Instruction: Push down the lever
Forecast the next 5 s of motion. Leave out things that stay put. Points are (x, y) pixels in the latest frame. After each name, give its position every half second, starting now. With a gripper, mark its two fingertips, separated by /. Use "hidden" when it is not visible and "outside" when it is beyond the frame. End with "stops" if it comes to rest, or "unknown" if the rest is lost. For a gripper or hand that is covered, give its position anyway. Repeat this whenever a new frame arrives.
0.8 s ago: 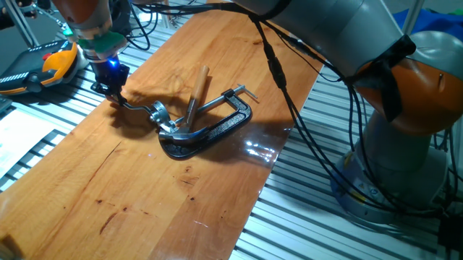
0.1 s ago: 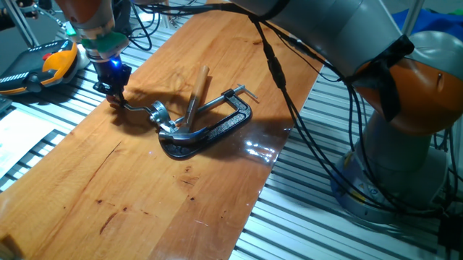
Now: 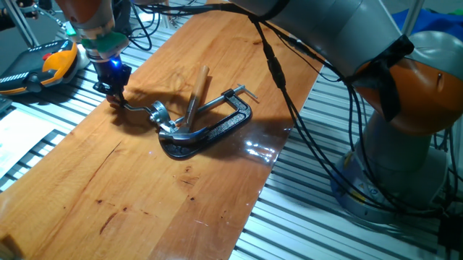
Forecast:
gripper: (117, 99)/(117, 99) (118, 99)/(118, 99) (118, 98)/(118, 98) (115, 92)/(115, 92) (115, 85)/(115, 85) (121, 74)/(121, 74) (124, 68)/(124, 68) (125, 68)/(125, 68) (126, 64)/(126, 64) (126, 58)/(126, 58) (127, 58)/(127, 58)

